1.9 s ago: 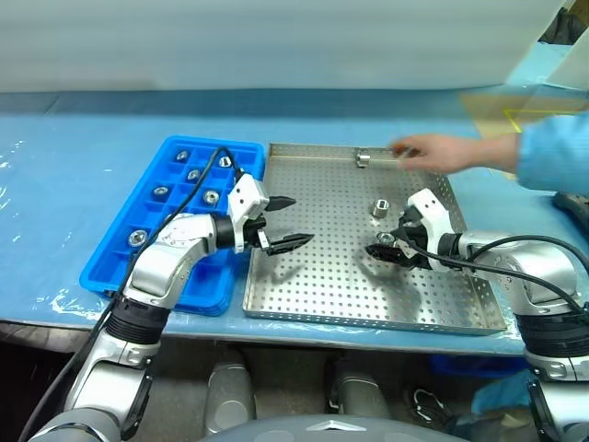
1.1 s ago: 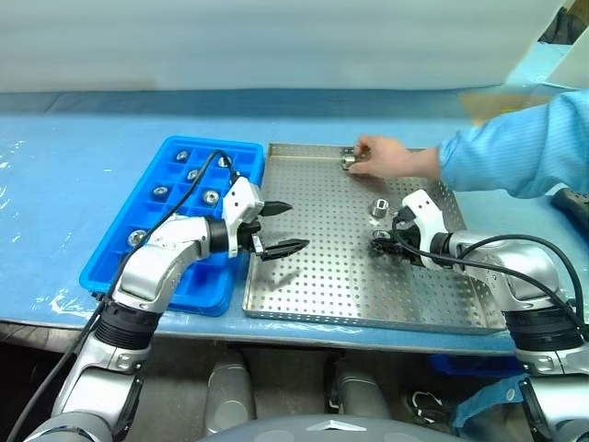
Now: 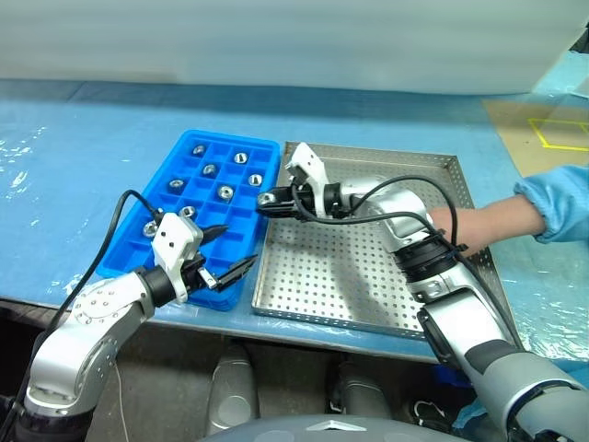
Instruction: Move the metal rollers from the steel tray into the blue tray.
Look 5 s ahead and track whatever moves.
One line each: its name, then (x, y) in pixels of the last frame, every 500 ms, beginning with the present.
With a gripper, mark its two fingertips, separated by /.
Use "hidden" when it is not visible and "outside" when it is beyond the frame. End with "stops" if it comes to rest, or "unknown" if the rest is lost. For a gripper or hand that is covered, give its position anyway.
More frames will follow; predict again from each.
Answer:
metal roller: (267, 201) (252, 211) (236, 221) (232, 225) (235, 226) (237, 224) hidden hidden hidden hidden hidden
metal roller: hidden hidden (451, 281) (451, 281) (451, 280) (446, 276) (427, 265) (407, 254) (396, 248) (396, 248) (347, 201)
metal roller: hidden hidden (440, 233) (440, 233) (439, 232) (433, 229) (412, 221) (391, 212) (378, 207) (378, 207) hidden
left gripper: (229, 227)/(258, 255) (220, 234)/(252, 262) (212, 242)/(246, 268) (210, 241)/(245, 267) (220, 232)/(253, 260) (240, 218)/(270, 246) (268, 214)/(293, 245) (296, 211)/(315, 244) (313, 209)/(328, 244) (312, 209)/(328, 245) (288, 203)/(306, 236)
right gripper: (256, 210)/(262, 194) (242, 220)/(249, 204) (227, 229)/(235, 213) (224, 234)/(233, 216) (225, 228)/(236, 204) (247, 208)/(263, 180) (299, 223)/(319, 200) (351, 238)/(375, 220) (383, 250)/(406, 235) (383, 253)/(396, 242) (337, 206)/(347, 195)

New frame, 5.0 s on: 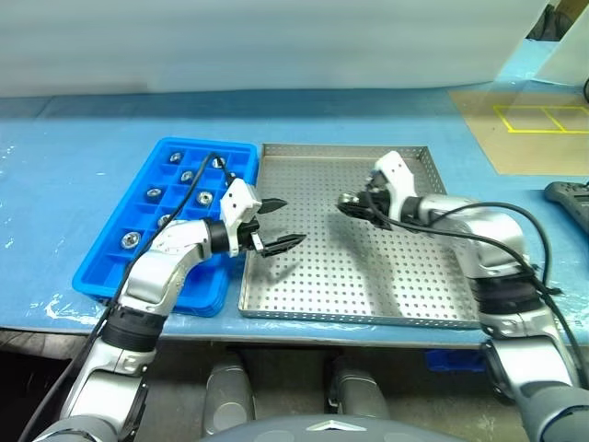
metal roller: (347, 201) (289, 195) (252, 196) (257, 209) (258, 215) hidden hidden hidden hidden hidden (246, 217)
metal roller: hidden hidden (410, 216) (418, 220) hidden (378, 208) (375, 207) (372, 206) (356, 200) (315, 195) (271, 207)
left gripper: (288, 203)/(306, 236) (255, 213)/(281, 243) (231, 224)/(262, 252) (230, 227)/(260, 254) (243, 218)/(271, 245) (276, 207)/(298, 238) (296, 203)/(315, 236) (299, 203)/(317, 236) (290, 201)/(309, 234) (260, 213)/(284, 245) (228, 240)/(258, 270)
right gripper: (337, 206)/(347, 195) (279, 202)/(288, 189) (243, 204)/(251, 189) (244, 214)/(258, 189) (269, 194)/(288, 167) (327, 183)/(349, 159) (356, 196)/(379, 177) (360, 204)/(377, 193) (345, 200)/(358, 192) (302, 199)/(312, 187) (259, 216)/(267, 198)

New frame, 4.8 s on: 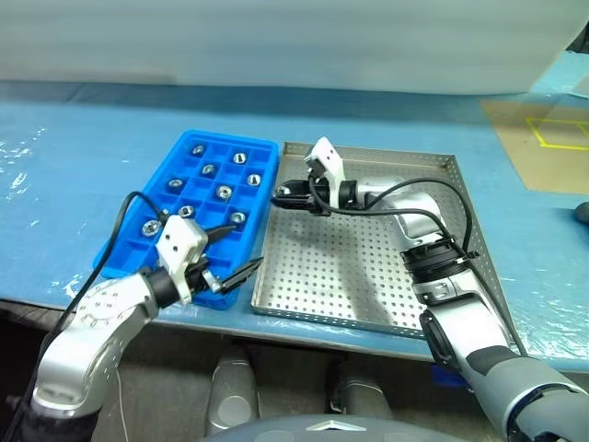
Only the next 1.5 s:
metal roller: hidden (222, 230) (229, 228) (235, 227)
metal roller: (237, 219) (259, 215) hidden hidden
metal roller: (283, 193) (252, 228) (247, 244) (243, 259)
left gripper: (237, 226)/(264, 258) (214, 261)/(249, 289) (209, 261)/(244, 289) (207, 259)/(243, 286)
right gripper: (271, 201)/(279, 185) (242, 239)/(249, 217) (238, 255)/(246, 232) (236, 270)/(243, 245)

